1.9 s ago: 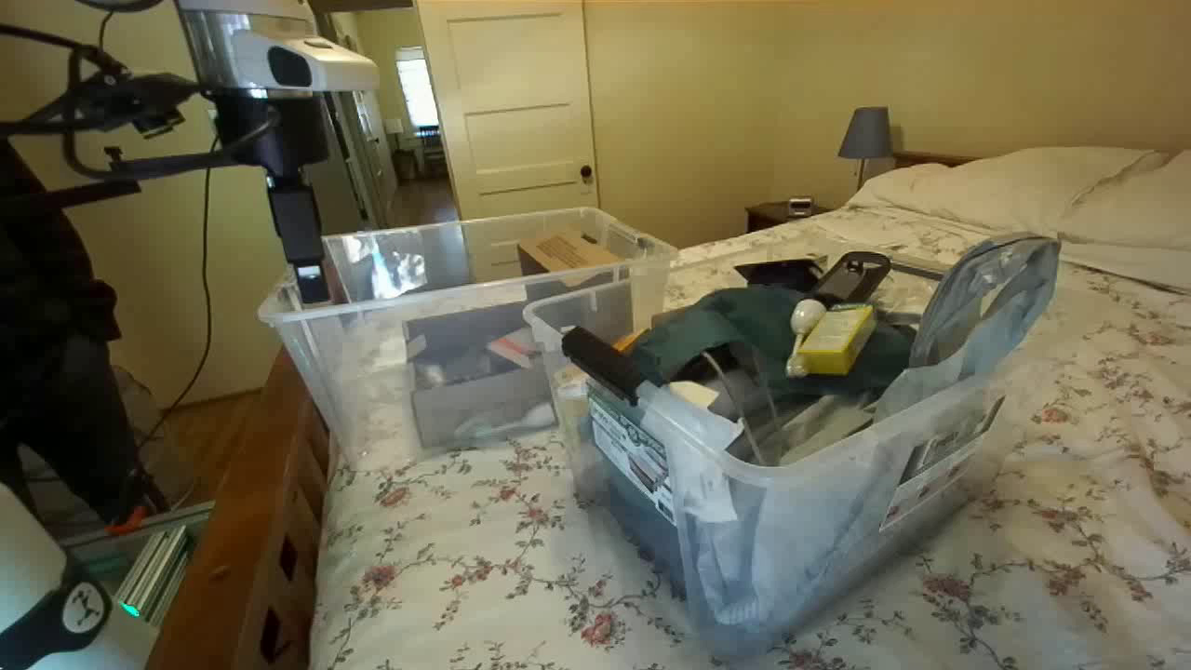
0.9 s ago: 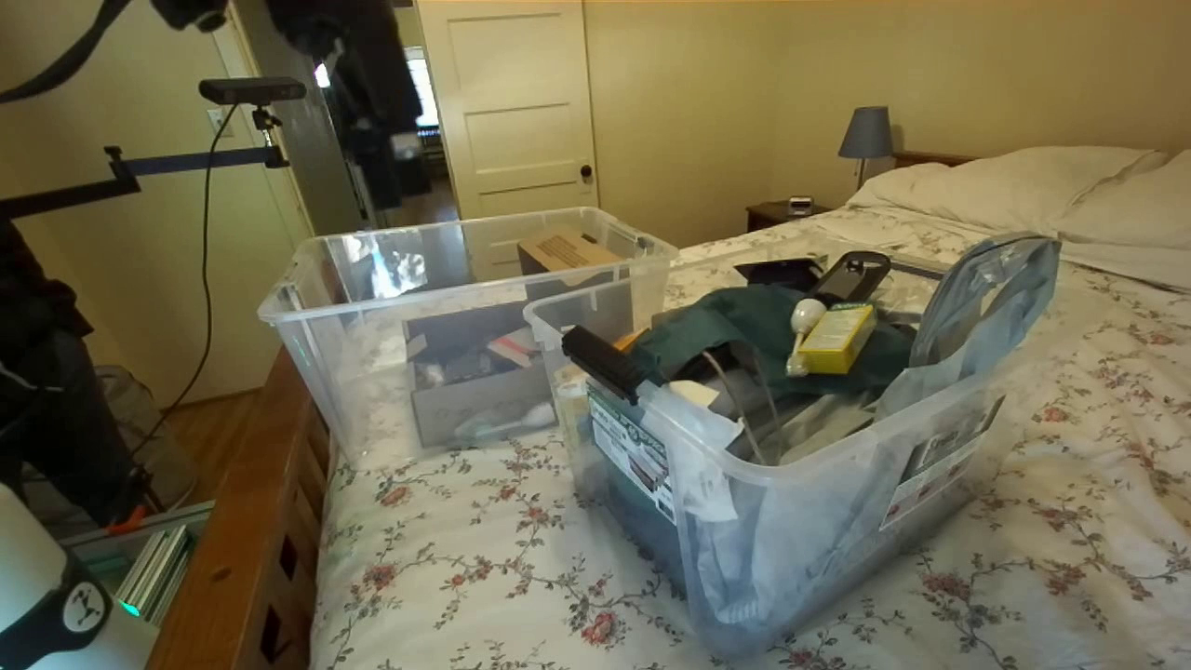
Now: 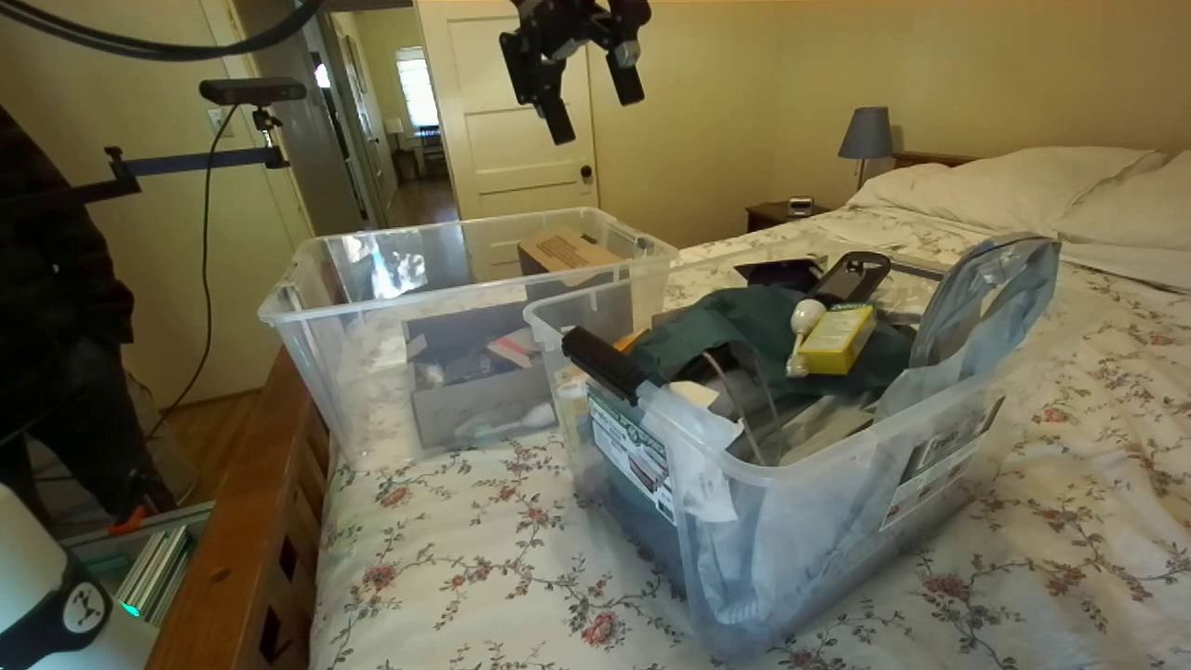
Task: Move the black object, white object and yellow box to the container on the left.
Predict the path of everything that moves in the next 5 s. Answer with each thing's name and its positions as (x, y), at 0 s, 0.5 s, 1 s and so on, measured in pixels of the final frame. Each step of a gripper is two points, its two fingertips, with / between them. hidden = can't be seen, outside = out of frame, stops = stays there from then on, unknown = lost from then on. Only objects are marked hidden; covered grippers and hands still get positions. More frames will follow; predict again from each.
black flat object: (850, 281) (850, 281) (850, 281) (850, 281) (850, 281) (850, 281) (848, 281) (844, 282) (836, 248) (779, 181) (687, 153)
gripper: (635, 101)/(572, 140) (696, 81)/(617, 127) (818, 125)/(721, 161) (820, 145)/(726, 175) (830, 220)/(754, 224) (894, 260)/(818, 254) (870, 278)/(801, 271) (877, 317)/(808, 306) (872, 292)/(821, 287) (810, 188)/(762, 193) (697, 160)/(658, 165)

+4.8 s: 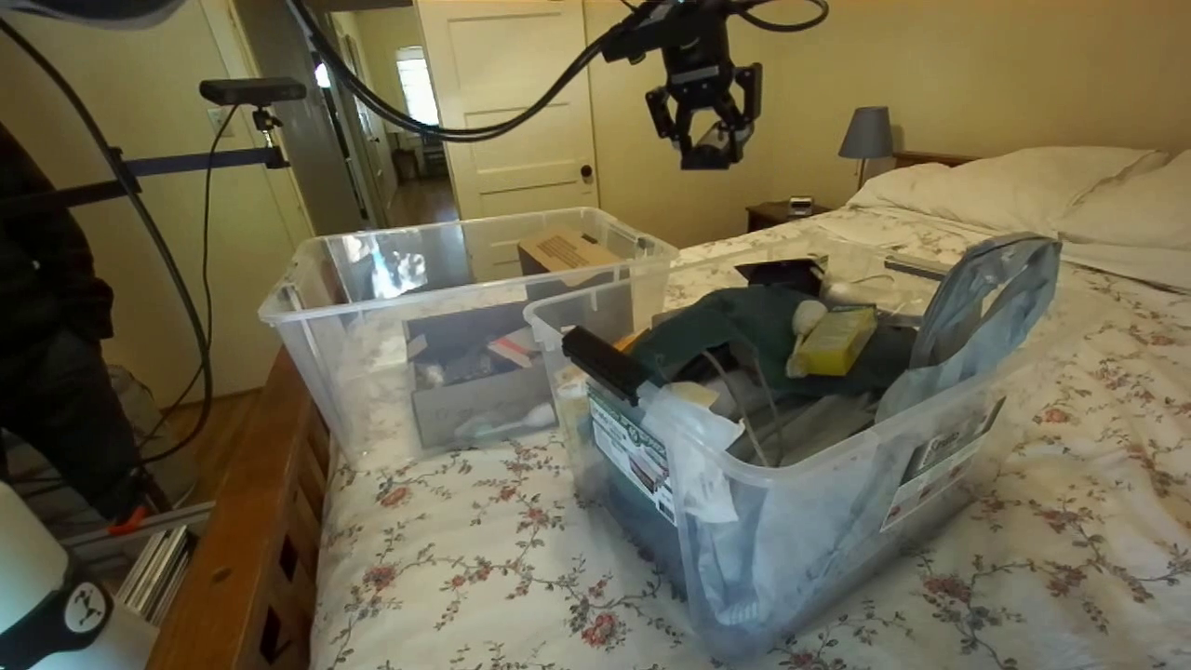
black flat object: (715, 147) (645, 161) (604, 188) (574, 224) (546, 247) (538, 251) (489, 310) (483, 340) (497, 355) (504, 364) (504, 365)
gripper: (736, 161)/(693, 167) (654, 175)/(620, 178) (594, 215)/(569, 212) (581, 235)/(554, 232) (553, 272)/(520, 270) (557, 267)/(520, 269) (510, 294)/(473, 297) (526, 351)/(490, 357) (552, 351)/(508, 358) (512, 306)/(460, 311) (475, 251)/(425, 257)

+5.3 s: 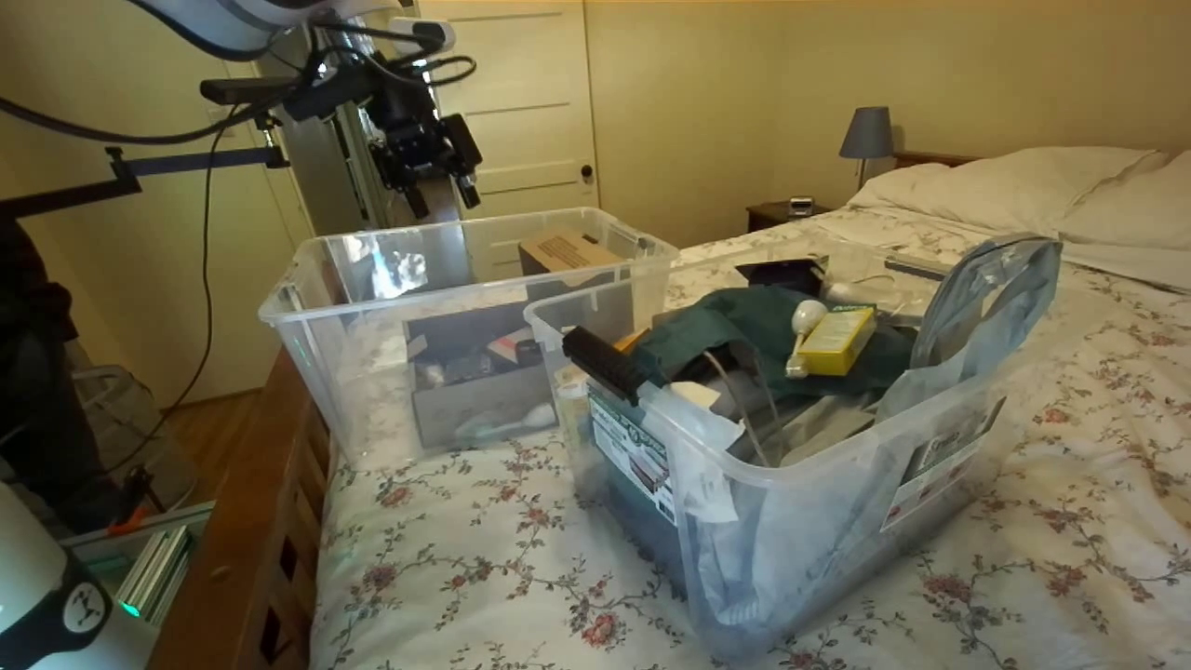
white round-headed utensil: (804, 329) (804, 329) (804, 329) (804, 329) (804, 329) (804, 329) (804, 329) (802, 335) (798, 356) (804, 231) (722, 119)
yellow box: (834, 339) (834, 339) (834, 339) (834, 339) (834, 339) (834, 339) (834, 339) (835, 342) (856, 365) (867, 218) (773, 109)
gripper: (474, 204)/(428, 215) (474, 202)/(428, 214) (589, 138)/(543, 174) (776, 45)/(703, 102) (815, 63)/(739, 113) (889, 205)/(805, 232) (873, 288)/(797, 300) (883, 315)/(811, 327) (892, 341)/(838, 347) (915, 226)/(859, 245) (811, 49)/(763, 73)

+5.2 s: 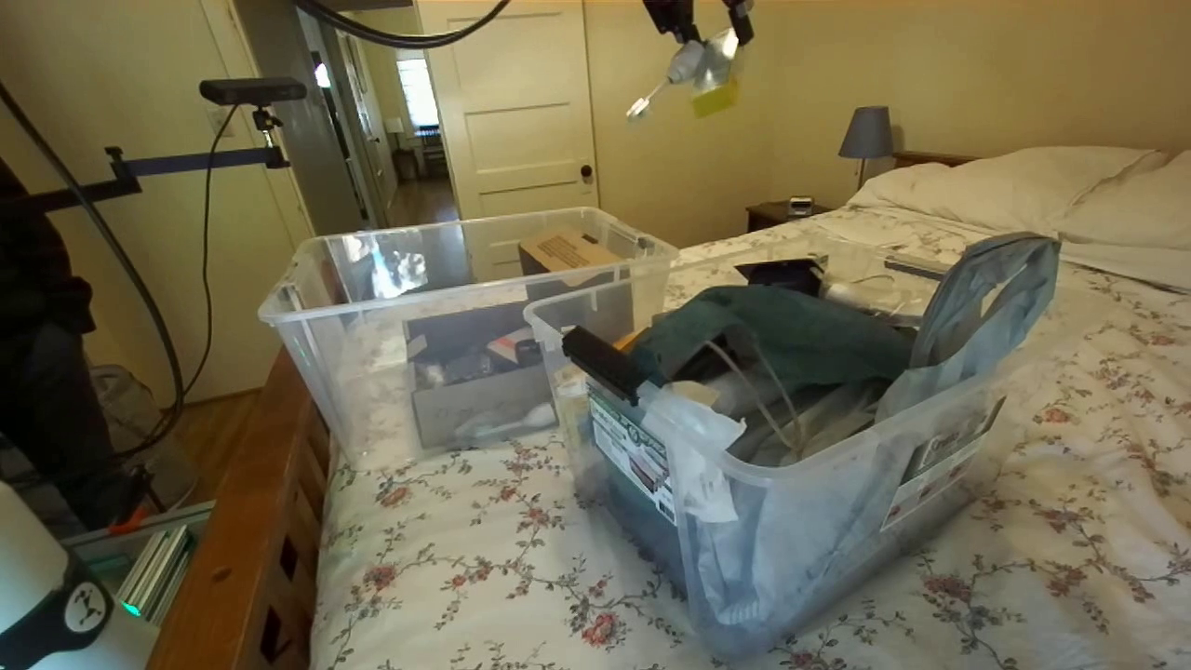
white round-headed utensil: (672, 76) (622, 103) (571, 136) (543, 180) (510, 213) (476, 259) (476, 302) (461, 333) (455, 358) (446, 359) (445, 359)
yellow box: (715, 73) (662, 99) (608, 133) (577, 179) (542, 214) (507, 263) (509, 305) (496, 332) (495, 345) stops
gripper: (742, 41)/(701, 59) (698, 42)/(659, 56) (624, 111)/(588, 121) (579, 166)/(547, 177) (567, 186)/(534, 196) (501, 232)/(468, 234) (541, 293)/(509, 293) (511, 304)/(478, 299) (525, 265)/(479, 260) (563, 161)/(515, 169) (690, 65)/(635, 103)

